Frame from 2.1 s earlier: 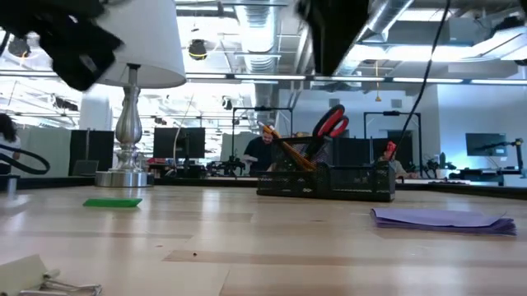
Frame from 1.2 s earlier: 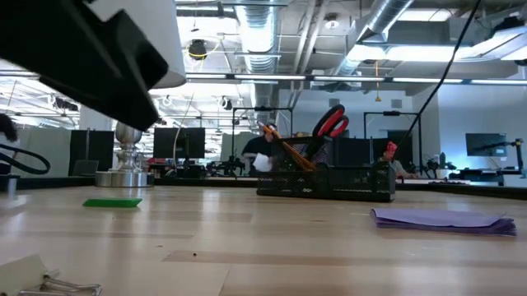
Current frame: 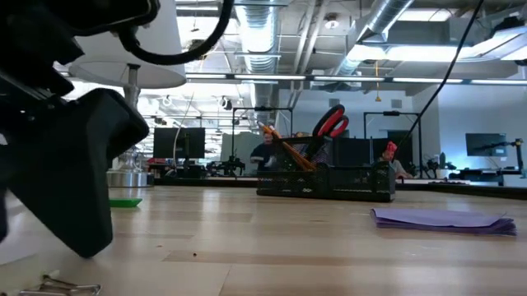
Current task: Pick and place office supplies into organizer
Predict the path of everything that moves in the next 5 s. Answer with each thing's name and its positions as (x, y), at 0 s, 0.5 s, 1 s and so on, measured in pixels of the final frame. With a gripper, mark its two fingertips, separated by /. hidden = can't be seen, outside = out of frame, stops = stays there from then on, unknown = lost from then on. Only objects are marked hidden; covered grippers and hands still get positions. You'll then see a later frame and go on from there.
white binder clip: (35, 280) (35, 280) (35, 280) (35, 280) (68, 265) (200, 187) (281, 149) (287, 155) hidden hidden hidden
robot's left gripper: (94, 227)/outside (75, 265)/outside outside outside outside (213, 160)/(215, 159) (278, 145)/(281, 145) (282, 161)/(285, 162) (285, 167)/(289, 167) (285, 172)/(293, 171) (272, 110)/(278, 104)

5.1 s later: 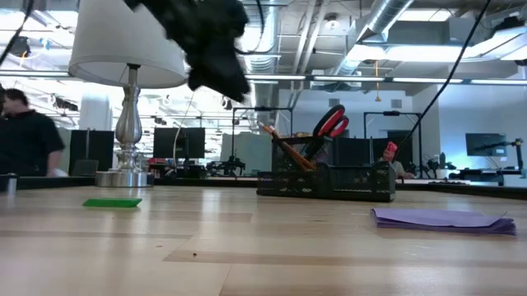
green eraser: (112, 202) (112, 202) (112, 201) (110, 198) (110, 198) (131, 203) (149, 203) (160, 202) (164, 202) (182, 195) (235, 160)
robot's left gripper: (253, 100)/(258, 93) (149, 123)/(138, 121) (111, 205)/(93, 212) (109, 211)/(91, 218) (121, 208)/(103, 215) (138, 190)/(118, 197) (132, 194)/(134, 197) (156, 189)/(165, 190) (155, 205)/(166, 205) (171, 202)/(172, 203) (238, 147)/(239, 147)

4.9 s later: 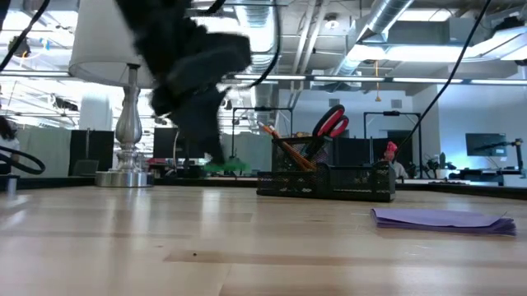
green eraser: (226, 166) (275, 133) (294, 168) (297, 186) stops
purple sticky note pad: (442, 221) (442, 221) (442, 221) (442, 221) (442, 221) (442, 221) (442, 221) (448, 222) (434, 215) (424, 197) (382, 145)
robot's left gripper: (216, 166)/(216, 166) (277, 125)/(279, 125) (289, 155)/(289, 155) (290, 151)/(290, 151) (253, 48)/(253, 48) (221, 62)/(223, 62) stops
robot's right gripper: outside outside outside outside outside/(493, 25) (455, 129)/(445, 143) (442, 155)/(421, 167) (460, 254)/(426, 235) (440, 249)/(420, 237) (421, 216)/(419, 216) (378, 142)/(378, 142)

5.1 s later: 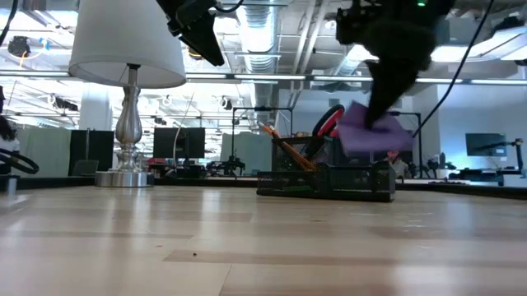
purple sticky note pad: (372, 132) (363, 153) (354, 174) (352, 183) stops
robot's left gripper: (219, 63)/(222, 63) (219, 63)/(222, 63) (219, 64)/(222, 63) (219, 64)/(222, 63) (217, 65)/(221, 64) (216, 65)/(219, 65) (216, 65)/(220, 65) (216, 65)/(219, 65) (166, 74)/(168, 76) (114, 51)/(118, 52) (127, 42)/(121, 28)
robot's right gripper: (371, 130)/(371, 130) (353, 136)/(354, 136) (356, 171)/(358, 169) (353, 173)/(360, 169) (348, 175)/(350, 174) (343, 176)/(343, 176) (350, 201)/(350, 201) (341, 142)/(341, 142) (406, 47)/(406, 47) outside outside

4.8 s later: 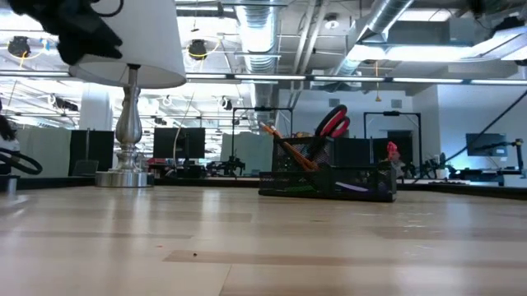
robot's left gripper: (120, 56)/(121, 48) (122, 43)/(114, 29) (123, 29)/(115, 16) (128, 61)/(120, 48) (126, 67)/(116, 54) stops
robot's right gripper: outside outside outside (504, 22)/(504, 22) stops

